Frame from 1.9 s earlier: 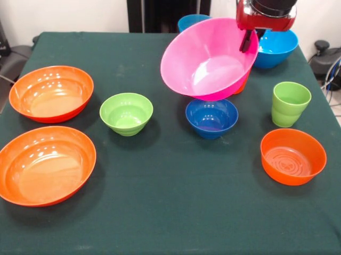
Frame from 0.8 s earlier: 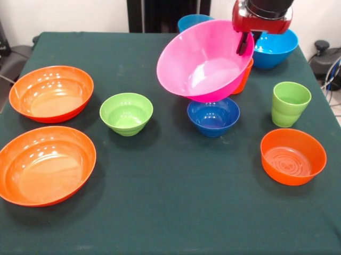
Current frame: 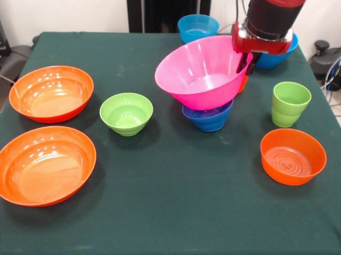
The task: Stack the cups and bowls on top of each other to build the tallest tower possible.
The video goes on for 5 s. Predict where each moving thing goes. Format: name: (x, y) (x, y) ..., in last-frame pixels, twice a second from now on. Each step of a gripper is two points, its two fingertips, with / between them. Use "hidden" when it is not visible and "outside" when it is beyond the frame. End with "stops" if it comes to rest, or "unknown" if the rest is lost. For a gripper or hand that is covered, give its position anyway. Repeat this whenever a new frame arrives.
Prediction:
large pink bowl: (204, 73) (205, 79) (205, 82) (203, 83) (202, 81) (210, 82) (215, 81) (214, 81) (217, 84) (214, 83) (212, 80)
small dark blue bowl: (208, 112) (209, 116) (209, 118) (209, 117) (210, 117) (210, 113) (207, 109) (205, 109) (205, 112) (202, 113) (201, 114)
orange cup: (236, 72) (237, 73) (237, 73) (238, 73) (242, 72) (265, 74) (287, 85) (289, 91) stops
red robot gripper: (240, 73)/(248, 74) (241, 84)/(249, 87) (240, 89)/(249, 91) (234, 87)/(254, 92) (230, 88)/(254, 93) (227, 89)/(253, 94) (225, 89)/(251, 94) (224, 90)/(250, 95) (228, 95)/(255, 100) (225, 90)/(252, 94) (224, 90)/(251, 93)

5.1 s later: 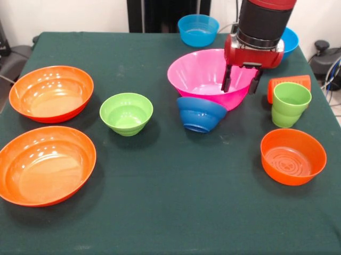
large pink bowl: (212, 80) (205, 71) stops
red robot gripper: (224, 91)/(251, 94) (220, 83)/(245, 84) (220, 81)/(244, 83) (221, 81)/(246, 82) (220, 80)/(244, 82) (221, 78)/(244, 80) (230, 79)/(237, 79) (230, 79)/(237, 79) (233, 80)/(240, 81) (252, 79)/(258, 80) (282, 72)/(289, 73)

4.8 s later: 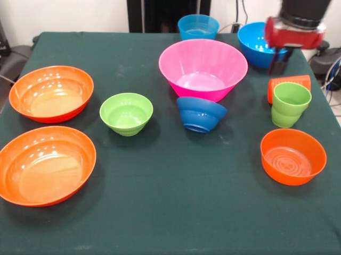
red robot gripper: (273, 73)/(279, 74) (296, 71)/(303, 72) (301, 71)/(307, 73) (278, 78)/(285, 80) (265, 90)/(270, 92) (264, 96)/(270, 98) (273, 86)/(279, 88) (292, 51)/(298, 53) (300, 18)/(307, 20) (288, 6)/(306, 9) (273, 5)/(299, 10)

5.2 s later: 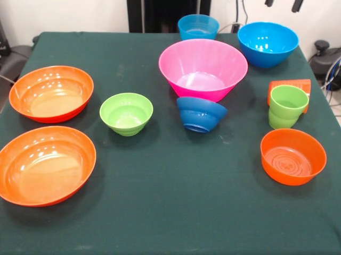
red robot gripper: (268, 6)/(295, 12) (269, 11)/(295, 16) (273, 21)/(300, 26) (274, 31)/(300, 36) (274, 39)/(299, 43) (279, 43)/(304, 47) (291, 46)/(316, 50) (291, 49)/(316, 53) (284, 51)/(308, 54) (272, 55)/(296, 59) (251, 64)/(273, 68)

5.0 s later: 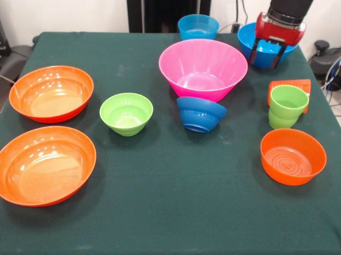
red robot gripper: (251, 64)/(273, 68) (252, 61)/(274, 66) (260, 56)/(283, 62) (266, 52)/(289, 57) (275, 40)/(300, 46) (291, 24)/(317, 30) (297, 20)/(322, 25) (286, 17)/(311, 22) (280, 8)/(305, 14) (283, 4)/(308, 9) (282, 6)/(306, 11)

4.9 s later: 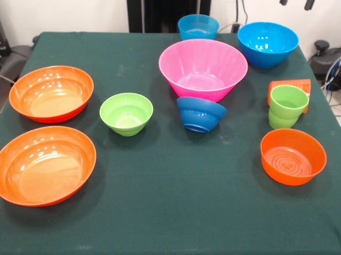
red robot gripper: (283, 5)/(307, 10) (278, 12)/(302, 17) (274, 17)/(298, 22) (270, 22)/(294, 26) (264, 29)/(287, 34) (263, 35)/(285, 40) (266, 38)/(288, 43) (269, 37)/(291, 41) (277, 32)/(300, 36) (281, 24)/(304, 27) (272, 20)/(297, 24)

